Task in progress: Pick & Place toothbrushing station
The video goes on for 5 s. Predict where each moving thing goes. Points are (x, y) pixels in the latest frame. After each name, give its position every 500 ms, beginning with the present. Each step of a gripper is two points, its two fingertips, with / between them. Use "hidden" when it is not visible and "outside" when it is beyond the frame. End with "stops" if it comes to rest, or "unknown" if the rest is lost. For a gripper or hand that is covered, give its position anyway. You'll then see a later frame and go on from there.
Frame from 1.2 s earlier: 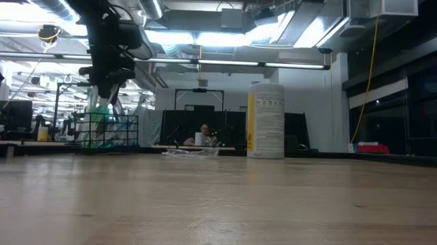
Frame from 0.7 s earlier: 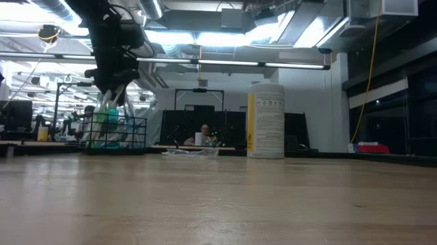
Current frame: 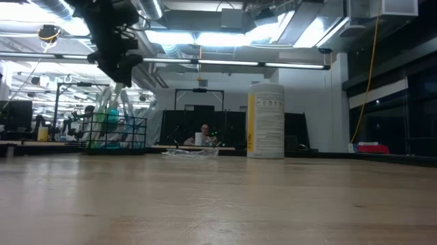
robot's left gripper: (121, 86)/(130, 88) (130, 49)/(136, 45) (99, 31)/(100, 20) outside outside outside outside outside (101, 25)/(100, 25) (122, 66)/(122, 66) (122, 66)/(122, 66)

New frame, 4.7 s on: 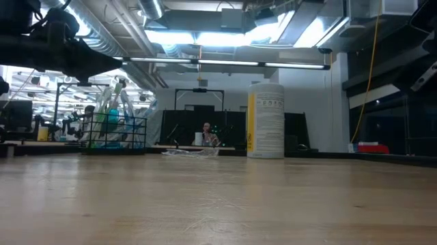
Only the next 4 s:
robot's right gripper: outside outside (357, 83)/(355, 86) (342, 47)/(342, 50) (338, 49)/(338, 51) stops

